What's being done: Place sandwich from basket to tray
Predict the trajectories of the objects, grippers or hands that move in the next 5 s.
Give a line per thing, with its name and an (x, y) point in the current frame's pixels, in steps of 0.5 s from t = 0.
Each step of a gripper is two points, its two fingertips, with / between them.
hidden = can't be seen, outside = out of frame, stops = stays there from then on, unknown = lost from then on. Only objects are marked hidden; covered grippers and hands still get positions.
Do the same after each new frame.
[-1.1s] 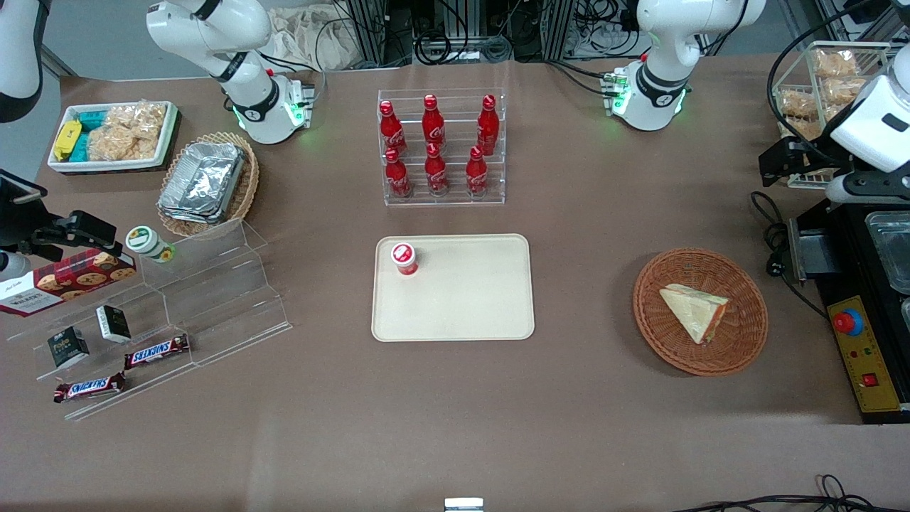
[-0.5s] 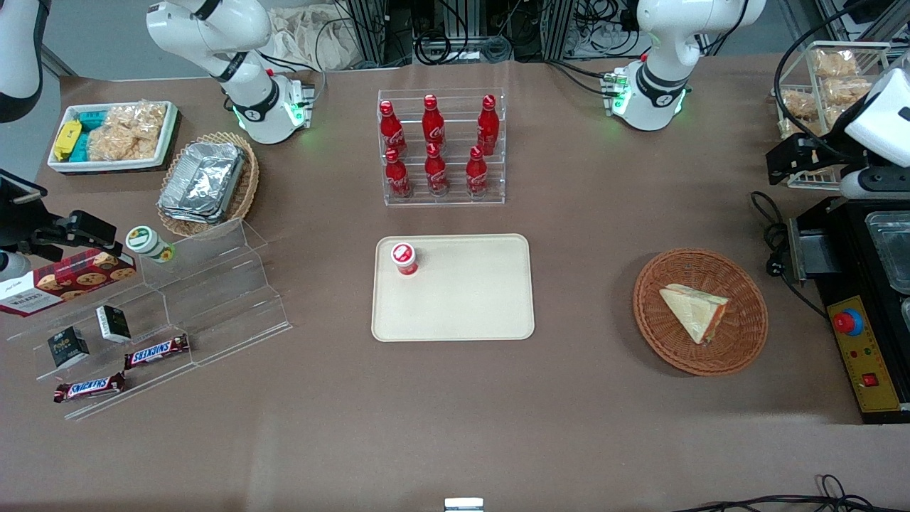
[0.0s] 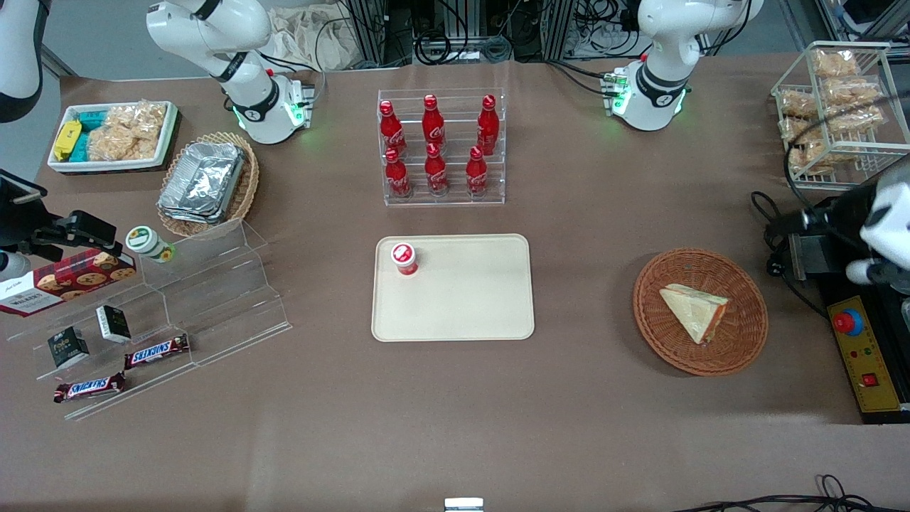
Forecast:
triangular wrapped sandwich: (694, 310) (694, 310) (694, 310) (694, 310) (693, 310) (698, 312) (687, 279) (667, 228) (599, 216) (537, 259) (513, 279)
gripper: (768, 235)/(819, 231) (748, 301)/(787, 293) (715, 324)/(747, 314) (701, 326)/(731, 315) (701, 323)/(716, 318) (706, 327)/(712, 325) (732, 284)/(740, 283) (709, 228)/(717, 227) (601, 221)/(609, 221) (537, 274)/(544, 273) (495, 286)/(500, 285)

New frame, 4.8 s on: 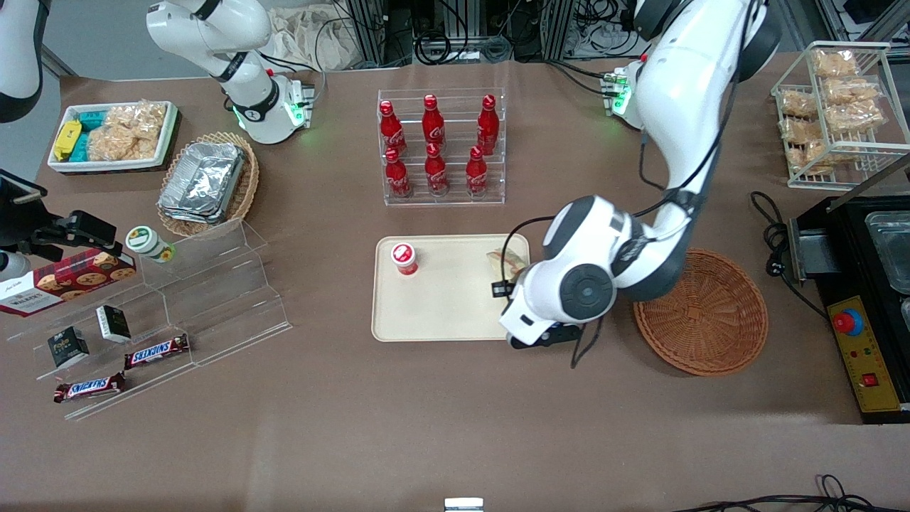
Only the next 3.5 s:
gripper: (510, 287)/(517, 286) (503, 295)/(509, 294) (502, 301)/(521, 299) (497, 290)/(540, 285) (561, 276)/(613, 268) (643, 260)/(701, 257) (748, 244)/(813, 251) (765, 216)/(829, 225)

